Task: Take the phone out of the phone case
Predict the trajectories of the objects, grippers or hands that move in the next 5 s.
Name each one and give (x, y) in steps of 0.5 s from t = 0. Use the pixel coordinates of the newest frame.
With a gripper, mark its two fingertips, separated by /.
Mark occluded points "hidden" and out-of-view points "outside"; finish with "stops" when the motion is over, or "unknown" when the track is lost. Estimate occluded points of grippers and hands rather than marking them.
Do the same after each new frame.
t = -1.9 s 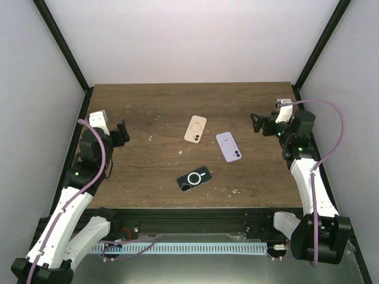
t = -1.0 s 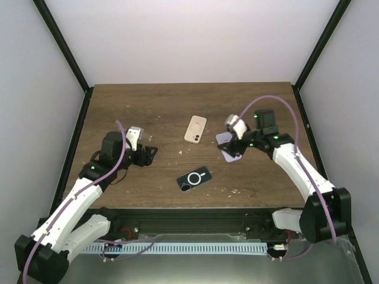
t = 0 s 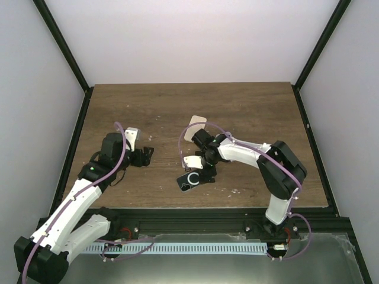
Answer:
black phone: (194, 179) (196, 182) (197, 183) (201, 179) (201, 155) (204, 150) (207, 149) (204, 150) (194, 150) (187, 150) (193, 148)
clear phone case with white ring: (194, 179) (196, 182) (197, 183) (201, 179) (201, 155) (204, 150) (207, 149) (204, 150) (194, 150) (187, 150) (193, 148)
robot's left gripper: (135, 146)/(153, 149) (136, 146)/(154, 150) (136, 146)/(154, 150) (138, 147)/(154, 150) (153, 151)/(164, 154) (174, 159)/(180, 156) (192, 149)/(198, 145) (194, 146)/(195, 145) (179, 147)/(180, 146) (176, 149)/(177, 147) (165, 143)/(171, 133)
robot's right gripper: (201, 184)/(198, 163) (207, 193)/(205, 172) (205, 191)/(206, 172) (209, 188)/(211, 171) (209, 166)/(214, 154) (210, 163)/(216, 152) (211, 161)/(219, 149) (210, 164)/(219, 146) (198, 170)/(202, 152) (195, 158)/(196, 155) (200, 154)/(201, 152)

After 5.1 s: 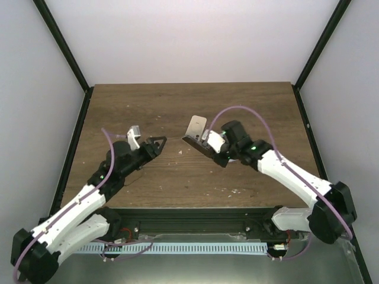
black phone: (198, 146) (193, 153) (192, 159) (191, 159) (191, 159) (189, 153) (189, 157) (188, 163) stops
clear phone case with white ring: (198, 146) (193, 153) (192, 159) (191, 159) (191, 159) (189, 153) (189, 157) (188, 163) stops
robot's left gripper: (160, 144)/(166, 139) (171, 153)/(177, 160) (182, 154)/(183, 158) (184, 153)/(184, 156) (188, 152)/(188, 153) (189, 149)/(189, 150) (188, 147)/(188, 148) (188, 154)/(187, 155) stops
robot's right gripper: (207, 153)/(209, 150) (204, 161)/(205, 159) (204, 166)/(204, 164) (204, 165)/(204, 163) (204, 165)/(203, 163) (203, 164)/(202, 155) (204, 171)/(203, 160) (202, 186)/(199, 176) (201, 188)/(199, 180) (199, 184)/(198, 179) (199, 184)/(199, 181)

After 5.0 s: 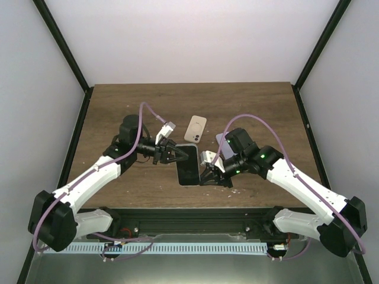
black phone: (188, 164) (188, 163) (189, 162) (189, 162) (189, 165) (187, 160) (184, 155) (185, 155) (185, 155) (187, 155) (188, 157)
clear phone case with white ring: (188, 164) (188, 163) (189, 162) (189, 162) (189, 165) (187, 160) (184, 155) (185, 155) (185, 155) (187, 155) (188, 157)
robot's left gripper: (188, 156)/(188, 156) (189, 154)/(189, 155) (189, 154)/(189, 154) (190, 155)/(190, 155) (192, 159)/(191, 160) (182, 145)/(182, 145) (182, 146)/(182, 147) (183, 146)/(183, 147) (185, 147)/(185, 148) stops
robot's right gripper: (199, 184)/(199, 180) (200, 181)/(200, 178) (201, 180)/(200, 176) (203, 176)/(202, 173) (201, 167)/(200, 161) (204, 179)/(204, 165) (199, 176)/(199, 165) (197, 174)/(198, 165) (198, 173)/(199, 164) (197, 170)/(199, 162) (195, 169)/(196, 159)

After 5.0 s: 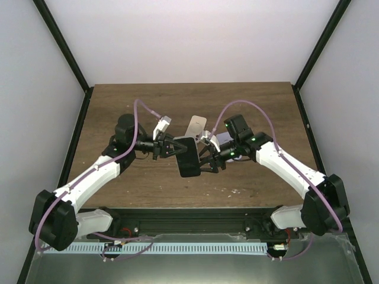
black phone: (188, 157) (188, 158) (188, 159) (188, 161) (197, 155) (207, 158) (209, 167) (209, 166) (208, 166) stops
clear phone case with white ring: (188, 157) (188, 157) (188, 159) (188, 161) (198, 155) (208, 158) (210, 167) (209, 166) stops
robot's left gripper: (187, 149)/(187, 150) (189, 146)/(189, 147) (183, 148)/(187, 149) (156, 155)/(165, 154) (153, 159)/(160, 159) (179, 169)/(188, 174) (200, 165)/(211, 172) (209, 170)/(219, 178) (207, 170)/(216, 178) (206, 170)/(215, 177) (206, 172)/(212, 177)
robot's right gripper: (195, 168)/(196, 159) (195, 165)/(195, 161) (195, 169)/(195, 168) (196, 172)/(197, 172) (204, 163)/(206, 162) (213, 165)/(215, 165) (215, 176)/(217, 176) (214, 175)/(216, 175) stops

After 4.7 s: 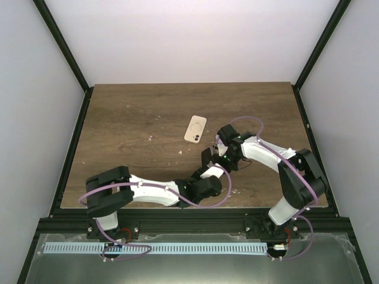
black phone: (207, 164) (206, 163) (205, 162) (204, 159) (203, 157) (202, 154) (200, 154) (197, 154) (197, 155) (198, 156) (194, 153)
clear phone case with white ring: (208, 164) (207, 163) (207, 162) (207, 158) (207, 156) (211, 158) (215, 155) (236, 135) (254, 122) (257, 129) (259, 133)
robot's left gripper: (206, 170)/(214, 177) (207, 173)/(210, 176) (205, 172)/(207, 173) (204, 170)/(205, 171) (202, 168)/(203, 169) (195, 166)/(196, 167) (192, 166)/(193, 167) (186, 167)/(187, 168) (188, 169)/(189, 170) (189, 170)/(190, 171) (185, 168)/(186, 169)
robot's right gripper: (213, 173)/(214, 173) (212, 172)/(213, 172) (210, 169)/(212, 169) (210, 168)/(211, 168) (209, 166)/(210, 166) (217, 168)/(219, 168) (218, 166)/(220, 166) (238, 145)/(239, 144) (264, 131)/(265, 131) (266, 136)/(271, 135) (248, 133)/(255, 131)

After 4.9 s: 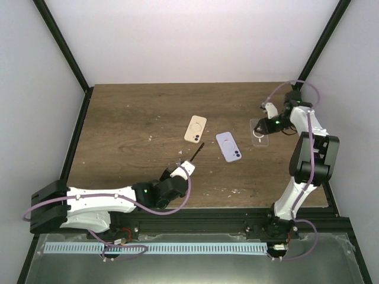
black phone: (195, 154) (185, 151) (188, 148) (209, 140) (221, 136) (224, 135) (225, 136) stops
lavender phone: (229, 147) (227, 147) (202, 158) (195, 161) stops
robot's left gripper: (186, 168)/(187, 169) (177, 166)/(177, 167) (175, 165)/(176, 166) (204, 148)/(205, 149) (221, 139)/(222, 140) (222, 141)/(223, 142) (225, 140)/(229, 144) (211, 139)/(226, 151) (178, 154)/(196, 164) (182, 161)/(199, 171) (183, 162)/(199, 171)
robot's right gripper: (254, 131)/(260, 129) (227, 145)/(234, 143) (203, 158)/(207, 157) (251, 133)/(259, 133) (260, 130)/(268, 130) (260, 130)/(268, 130) (260, 130)/(268, 130) (260, 130)/(267, 130) (243, 123)/(260, 115) (238, 134)/(254, 127) (238, 135)/(252, 128)

